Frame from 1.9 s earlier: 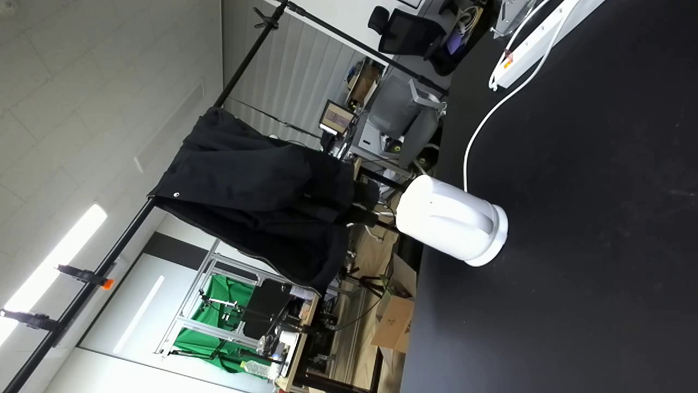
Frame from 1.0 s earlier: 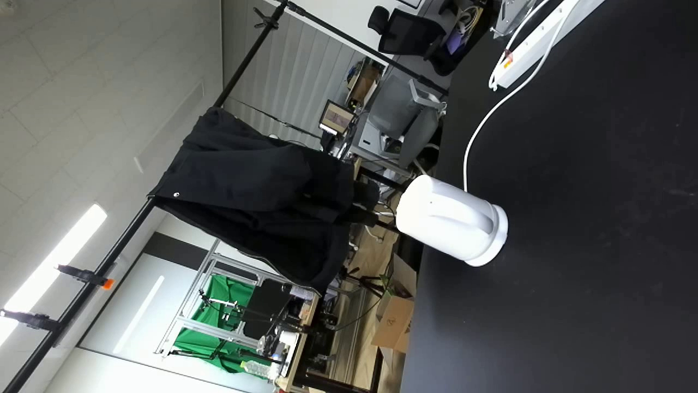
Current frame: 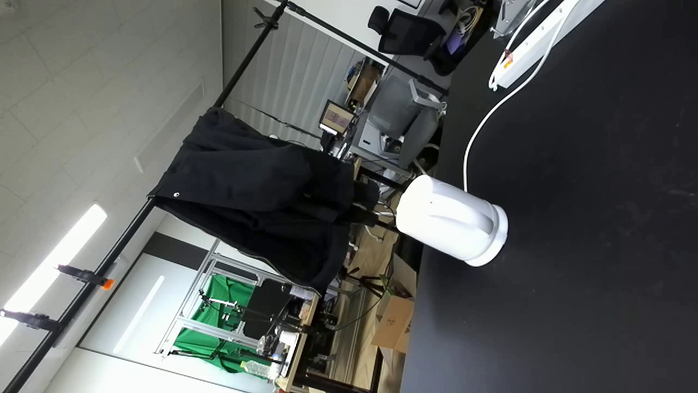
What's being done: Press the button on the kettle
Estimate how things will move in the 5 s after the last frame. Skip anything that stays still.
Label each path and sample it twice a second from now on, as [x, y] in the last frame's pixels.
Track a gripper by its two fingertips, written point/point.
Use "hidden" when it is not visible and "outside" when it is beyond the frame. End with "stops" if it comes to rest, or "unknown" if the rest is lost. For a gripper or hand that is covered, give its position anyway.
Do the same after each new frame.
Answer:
black robot gripper: outside [365, 29]/[371, 24] [359, 40]/[365, 35] [356, 47]/[362, 42] [357, 47]/[362, 43] [373, 86]/[379, 82] [399, 125]/[404, 121] [431, 154]/[436, 149] [436, 159]/[442, 155] [424, 152]/[429, 148] [419, 162]/[424, 157]

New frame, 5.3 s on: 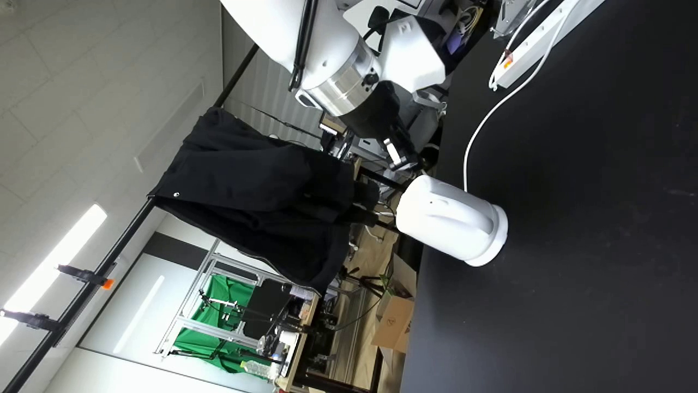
black robot gripper: [418, 169]/[423, 165] [432, 187]/[437, 183] [430, 199]/[436, 195] [435, 206]/[441, 202] [436, 208]/[441, 204] [436, 210]/[442, 206] [434, 210]/[440, 207] [431, 208]/[436, 204] [419, 193]/[425, 189] [408, 178]/[414, 174] [399, 167]/[406, 163]

